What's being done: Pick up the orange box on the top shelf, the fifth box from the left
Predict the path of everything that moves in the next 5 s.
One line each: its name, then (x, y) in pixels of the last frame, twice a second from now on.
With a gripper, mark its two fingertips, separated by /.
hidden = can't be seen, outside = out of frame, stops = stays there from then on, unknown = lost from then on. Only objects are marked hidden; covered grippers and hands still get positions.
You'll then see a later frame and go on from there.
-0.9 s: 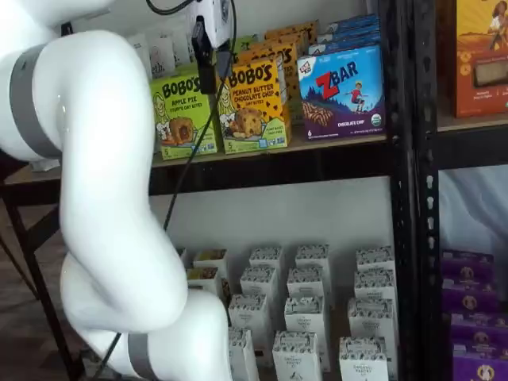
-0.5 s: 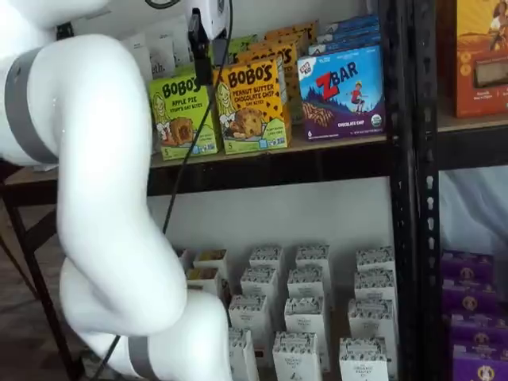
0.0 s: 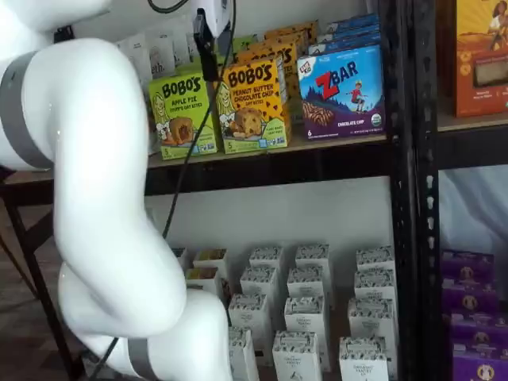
gripper: (212, 77)/(226, 54) (226, 69)/(237, 43) (237, 71)/(247, 46) (242, 76)/(252, 56) (244, 77)/(255, 59) (246, 70)/(256, 51) (254, 79)/(262, 59) (255, 86)/(264, 68) (255, 87)/(263, 70) stops

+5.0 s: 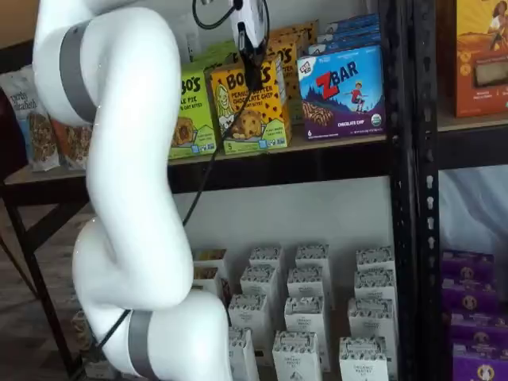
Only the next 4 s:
orange Bobo's peanut butter chocolate chip box: (252, 105) (252, 105) (251, 106) (250, 105) (245, 104) (236, 102) (226, 109) (218, 122) (219, 143)
gripper: (257, 85)/(262, 74) (257, 85)/(263, 74) (258, 86)/(262, 78) (259, 85)/(261, 81) (254, 83)/(256, 80) (245, 81)/(247, 76) (234, 83)/(236, 79) (225, 97)/(228, 92) (224, 121)/(227, 115)

